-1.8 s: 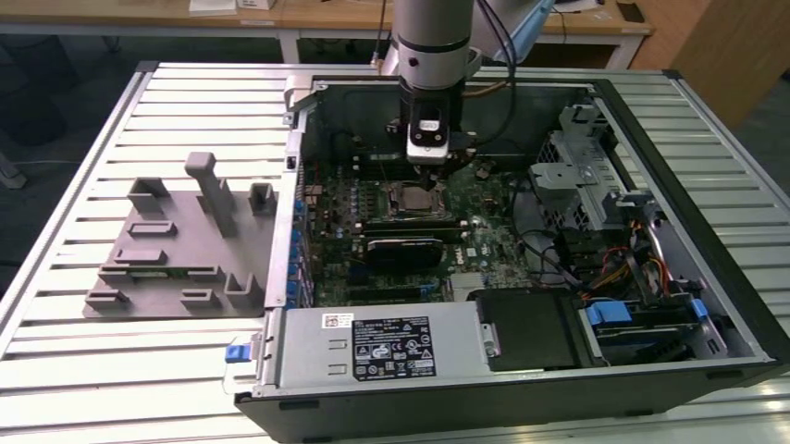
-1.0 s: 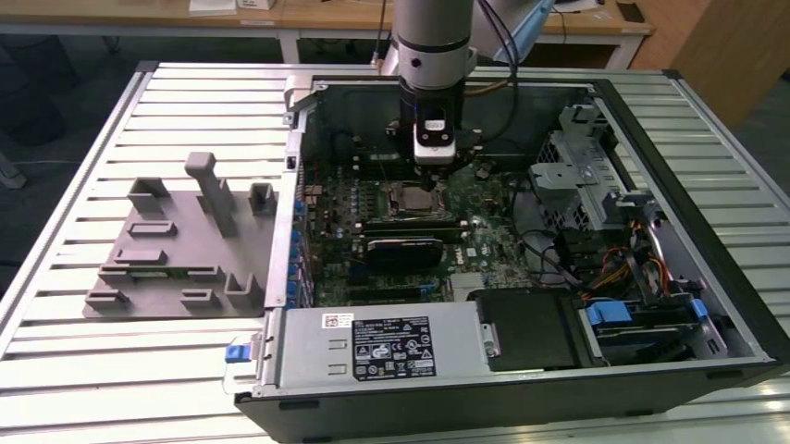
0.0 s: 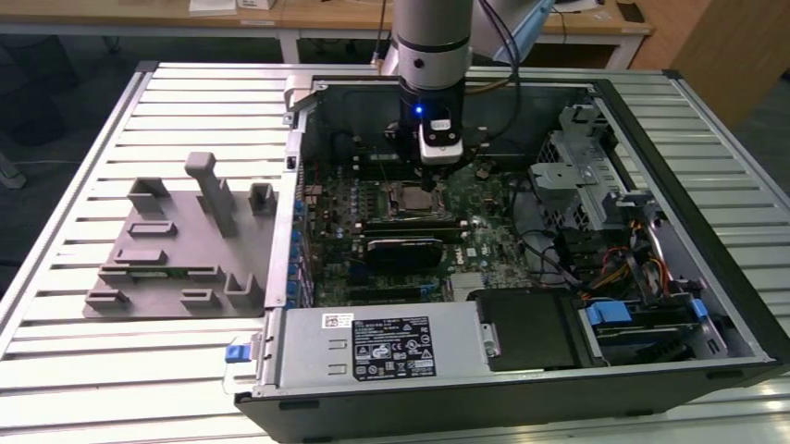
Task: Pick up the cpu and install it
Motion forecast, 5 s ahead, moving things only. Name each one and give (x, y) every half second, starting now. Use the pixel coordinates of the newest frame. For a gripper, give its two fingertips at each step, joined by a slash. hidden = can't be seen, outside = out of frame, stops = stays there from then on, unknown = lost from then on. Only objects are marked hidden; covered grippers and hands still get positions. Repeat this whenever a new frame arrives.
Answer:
thin metal socket lever: (433, 200) (432, 200) (432, 201) (431, 201) (430, 202) (430, 202) (430, 202) (429, 203) (424, 205) (421, 208) (419, 210)
gripper: (427, 193)/(427, 193) (427, 193)/(427, 193) (422, 194)/(421, 194) (420, 194)/(420, 194) (420, 194)/(420, 194) (421, 195)/(420, 195) (421, 196)/(420, 196) (420, 197)/(419, 197) (415, 197)/(414, 197) (408, 198)/(408, 198) (403, 199)/(402, 199)

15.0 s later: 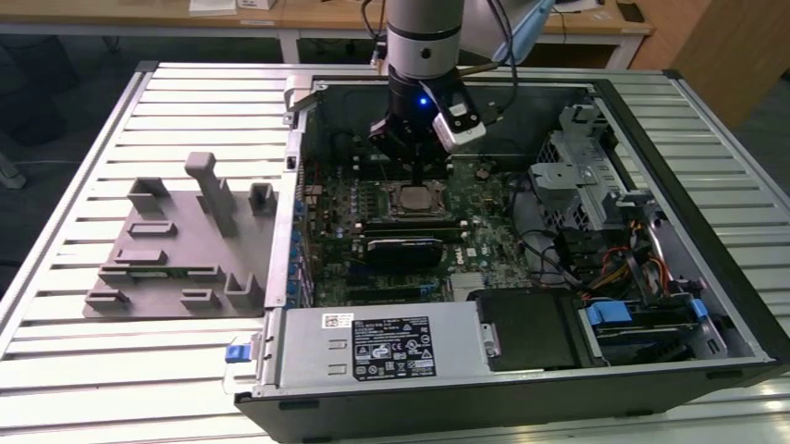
gripper: (416, 185)/(415, 185) (414, 185)/(414, 185) (410, 185)/(409, 185) (404, 185)/(404, 185) (399, 185)/(399, 185) (394, 185)/(394, 185) (389, 185)/(389, 185) (385, 185)/(385, 185) (383, 183)/(383, 183) (381, 181)/(380, 181) (376, 180)/(375, 180)

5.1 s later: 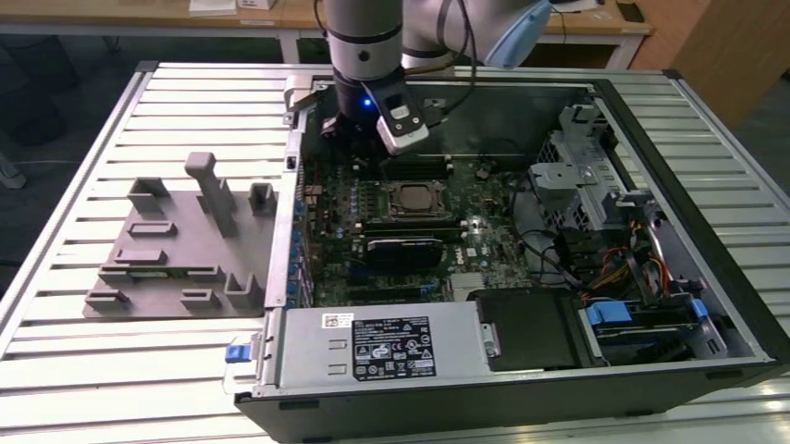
thin metal socket lever: (383, 168) (383, 168) (383, 168) (383, 168) (383, 168) (383, 168) (388, 169) (394, 170) (400, 171) (406, 172) (410, 173)
gripper: (375, 179)/(374, 179) (372, 175)/(372, 175) (371, 173)/(371, 173) (370, 171)/(370, 171) (370, 169)/(370, 169) (370, 167)/(370, 167) (370, 166)/(370, 166) (370, 166)/(370, 166) (376, 165)/(376, 165) (385, 165)/(384, 165) (388, 165)/(387, 165)

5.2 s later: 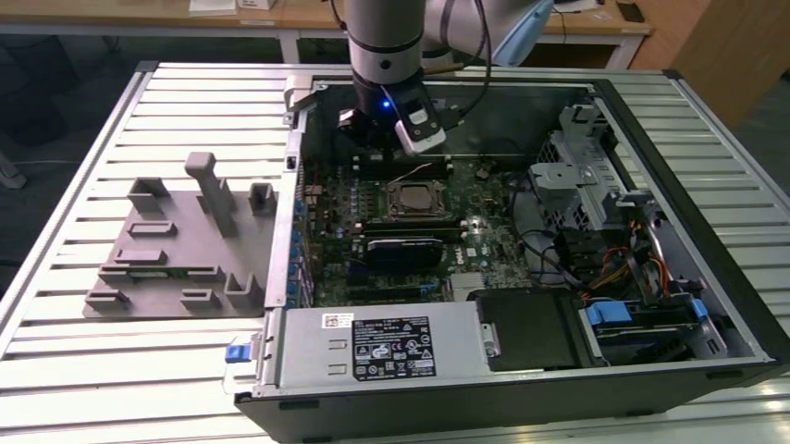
gripper: (388, 165)/(387, 165) (391, 167)/(391, 167) (395, 169)/(394, 169) (397, 170)/(396, 170) (400, 172)/(399, 172) (402, 173)/(402, 173) (403, 174)/(403, 174) (405, 175)/(405, 175) (406, 177)/(406, 177) stops

